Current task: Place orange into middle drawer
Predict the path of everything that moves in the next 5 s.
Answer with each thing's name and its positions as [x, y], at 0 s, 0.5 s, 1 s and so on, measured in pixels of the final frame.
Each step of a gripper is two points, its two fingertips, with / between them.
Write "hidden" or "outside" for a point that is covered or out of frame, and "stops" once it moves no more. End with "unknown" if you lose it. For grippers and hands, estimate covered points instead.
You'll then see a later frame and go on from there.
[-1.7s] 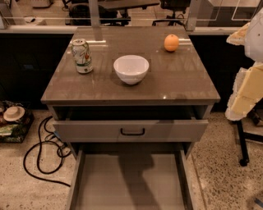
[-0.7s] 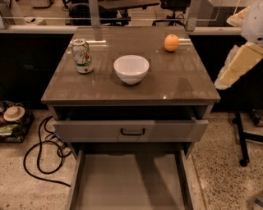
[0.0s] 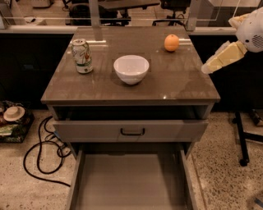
robot gripper: [204, 70]/[229, 21] [200, 68]/[229, 23] [189, 63]/[220, 21] [175, 56]/[205, 19] [167, 51]/[196, 21] [164, 50]/[193, 26] [163, 50]/[192, 29] [162, 51]/[191, 31] [162, 51]/[191, 32] [161, 51]/[190, 33] [157, 50]/[185, 35]

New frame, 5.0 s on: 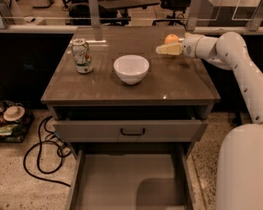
orange: [171, 43] [171, 43] [168, 43] [165, 43] [164, 43] [162, 43] [165, 39] [171, 33] [182, 25] [192, 19] [201, 17]
robot gripper: [157, 50]/[185, 35] [155, 50]/[182, 36] [155, 49]/[173, 39] [156, 48]/[165, 41] [156, 48]/[163, 41] [155, 48]/[161, 41] [157, 44]/[164, 37] [164, 38]/[170, 30] [174, 30]/[181, 22] [183, 25]/[190, 16] [191, 24]/[199, 14]

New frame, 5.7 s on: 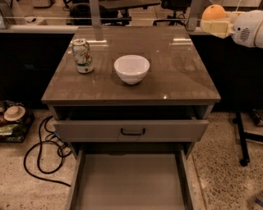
orange: [214, 16] [214, 30] [222, 50] [230, 66] [228, 69] [231, 84] [238, 106] [231, 131] [217, 153] [205, 155] [178, 164]
robot gripper: [202, 25]/[211, 13] [202, 40]/[212, 27] [209, 60]/[221, 45] [216, 76]/[230, 60] [215, 80]/[229, 64] [218, 95]/[231, 77] [228, 119]/[237, 97] [223, 144]/[231, 120] [210, 166]/[216, 141] [199, 168]/[204, 144] [173, 176]/[178, 153]

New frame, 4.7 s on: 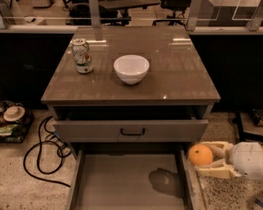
orange: [201, 155] [171, 167] [148, 175] [141, 174] [134, 174] [125, 174] [113, 176] [108, 183] [105, 187] [103, 188] [102, 188]
robot gripper: [196, 169]/[200, 144] [166, 179]/[171, 156] [143, 187]/[149, 164] [136, 186]/[142, 165] [129, 185]/[134, 165] [121, 185]/[126, 166] [109, 186]/[114, 168] [104, 192]/[110, 175] [100, 196]/[106, 179] [98, 198]/[104, 180] [97, 197]/[104, 180]

